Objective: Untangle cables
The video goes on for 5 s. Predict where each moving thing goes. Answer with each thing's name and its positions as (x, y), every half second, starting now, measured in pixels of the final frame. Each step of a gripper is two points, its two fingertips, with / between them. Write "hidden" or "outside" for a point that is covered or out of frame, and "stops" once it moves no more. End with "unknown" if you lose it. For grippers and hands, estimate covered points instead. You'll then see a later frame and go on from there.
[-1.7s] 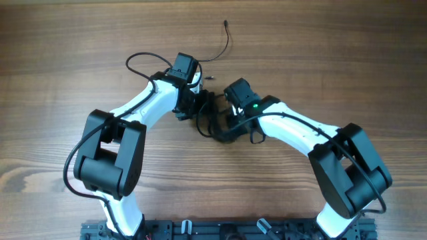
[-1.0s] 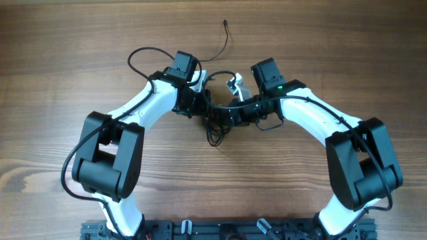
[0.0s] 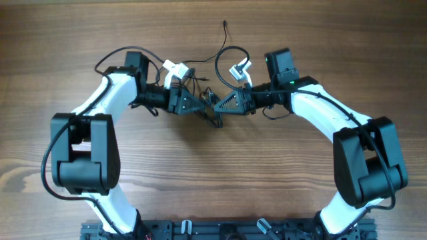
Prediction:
thin black cable with small plugs: (206, 102) (207, 111) (208, 119) (209, 120) (209, 120) (214, 116) (236, 105) (236, 105) (236, 105) (237, 98) (240, 62)
thick black USB cable: (201, 102) (203, 110) (205, 117) (207, 119) (207, 119) (213, 117) (238, 109) (238, 109) (238, 109) (238, 102) (241, 70)
long thin black USB cable: (193, 80) (192, 83) (191, 85) (191, 85) (191, 85) (191, 84) (197, 79) (197, 79) (197, 79) (198, 79) (202, 75)
robot's left gripper: (201, 105)/(205, 106) (197, 102)/(205, 101) (193, 103)/(203, 101) (192, 104)/(204, 102) (195, 102)/(207, 101) (145, 96)/(163, 86) (156, 92)/(170, 85) (188, 91)/(197, 89) (187, 91)/(198, 90) (180, 91)/(195, 89) (184, 90)/(189, 90)
robot's right gripper: (215, 109)/(215, 110) (208, 118)/(208, 118) (219, 123)/(219, 123) (222, 130)/(240, 134) (217, 115)/(236, 115) (228, 118)/(229, 118) (254, 107)/(273, 117) (255, 96)/(258, 97) (244, 101)/(252, 104) (229, 76)/(229, 76) (236, 11)/(236, 11)

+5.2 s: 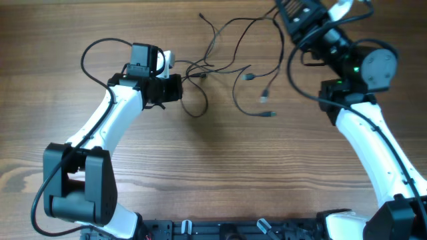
thin black cable with small plugs: (242, 48) (252, 47) (262, 68) (273, 89) (281, 101) stops
thick black USB cable: (242, 57) (191, 85) (191, 96) (191, 107) (191, 114) stops
long thin black USB cable: (204, 74) (168, 78) (176, 80) (183, 82) (187, 83) (187, 83) (185, 84) (185, 84) (184, 84) (184, 84) (180, 84)
robot's left gripper: (181, 90)/(181, 90) (111, 104)/(112, 104) (118, 111)/(133, 92) (143, 83)/(160, 72) (180, 109)/(180, 109) (150, 113)/(164, 112) (181, 84)/(187, 83) (185, 115)/(189, 115) (181, 87)/(205, 87) (187, 94)/(187, 94) (163, 101)/(164, 101)
robot's right gripper: outside (318, 12)/(318, 12) (349, 93)/(349, 93) (346, 98)/(347, 98) (346, 100)/(346, 100) (354, 81)/(372, 98) (321, 77)/(344, 93) (263, 78)/(287, 80) (257, 75)/(283, 76) (258, 73)/(279, 78) (221, 77)/(238, 84)

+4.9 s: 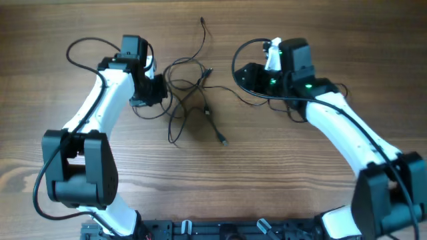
thin black cable with small plugs: (284, 100) (280, 98) (276, 94) (271, 90) (274, 92) (289, 101) (304, 110) (306, 109) (307, 107) (308, 105) (321, 87)
robot's left gripper: (160, 99)/(161, 98) (164, 100)/(165, 100) (164, 99)/(165, 99) (164, 99)/(165, 99) (164, 99)/(165, 99) (163, 99)/(165, 99) (163, 99)/(166, 99) (156, 101)/(172, 97) stops
robot's right gripper: (233, 75)/(248, 79) (203, 85)/(210, 93) (209, 83)/(213, 89) (207, 88)/(207, 88) (207, 63)/(207, 63) (266, 108)/(267, 108) (310, 104)/(330, 103) (317, 93)/(333, 101) (309, 93)/(322, 102) (313, 86)/(322, 103) (315, 102)/(315, 102)

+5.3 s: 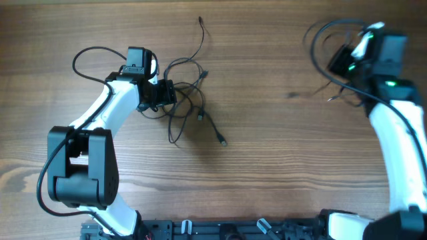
thin black cable with small plugs: (330, 73) (424, 93) (408, 110) stops
thick black USB cable: (191, 114) (191, 114) (191, 114) (191, 114) (191, 114) (191, 116) (191, 117) (190, 116) (190, 106) (191, 91) (194, 78)
long thin black USB cable: (180, 85) (180, 85) (180, 85) (179, 85) (179, 85) (178, 85) (178, 85) (178, 85) (176, 77) (172, 64) (173, 53)
robot's left gripper: (154, 102)/(175, 96) (154, 102)/(175, 96) (153, 102)/(175, 96) (164, 99)/(170, 97) (160, 99)/(160, 99) (127, 107)/(130, 105) (126, 108)/(132, 104) (127, 108)/(134, 104) (127, 108)/(134, 104) (138, 102)/(146, 96) (145, 101)/(145, 101)
robot's right gripper: (342, 52)/(342, 53) outside (399, 77)/(421, 98) (353, 96)/(354, 97) (275, 89)/(283, 91) (186, 101)/(192, 100) (189, 116)/(194, 115) (182, 93)/(190, 95) (182, 91)/(188, 93) (190, 80)/(190, 80) outside

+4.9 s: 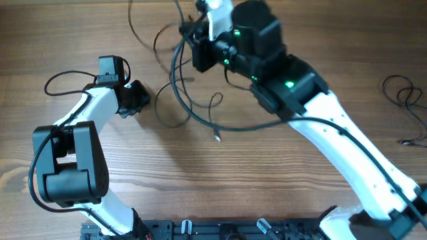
thick black USB cable: (191, 79) (202, 72) (229, 110) (229, 108) (229, 107) (223, 96) (212, 80) (213, 57) (260, 10) (303, 97) (291, 117)
long thin black USB cable: (169, 53) (187, 51) (197, 85) (197, 85) (197, 85) (194, 85) (188, 85) (184, 86) (186, 90) stops
robot's left gripper: (141, 104)/(148, 99) (144, 102)/(145, 101) (143, 103)/(147, 100) (145, 103)/(150, 99) (177, 101)/(191, 96) (165, 102)/(169, 101) (157, 101)/(164, 100) (156, 101)/(164, 100) stops
robot's right gripper: (180, 25)/(180, 25) (209, 21)/(209, 21) (200, 90)/(213, 83) (196, 82)/(209, 80) (219, 82)/(233, 84) (216, 85)/(227, 87) (207, 86)/(207, 86) outside outside (337, 61)/(337, 61) (294, 128)/(302, 131)

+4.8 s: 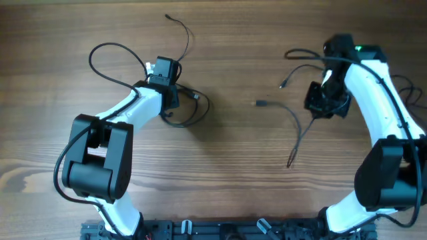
thick black USB cable: (296, 113) (282, 122) (289, 116) (284, 120) (280, 124) (279, 125) (275, 127) (270, 130) (265, 133) (271, 129) (278, 125)
robot's left gripper: (154, 100)/(167, 99) (155, 100)/(167, 99) (154, 100)/(168, 98) (155, 100)/(169, 98) (156, 99)/(170, 98) (157, 99)/(171, 97) (160, 99)/(173, 98) stops
robot's right gripper: (315, 115)/(315, 115) (276, 127)/(305, 133) (271, 132)/(287, 119) (272, 109)/(272, 109) (271, 83)/(285, 78) (284, 63)/(294, 70) (283, 68)/(283, 69) (264, 128)/(265, 128) (263, 138)/(277, 127) (259, 122)/(273, 108) (264, 123)/(265, 123)

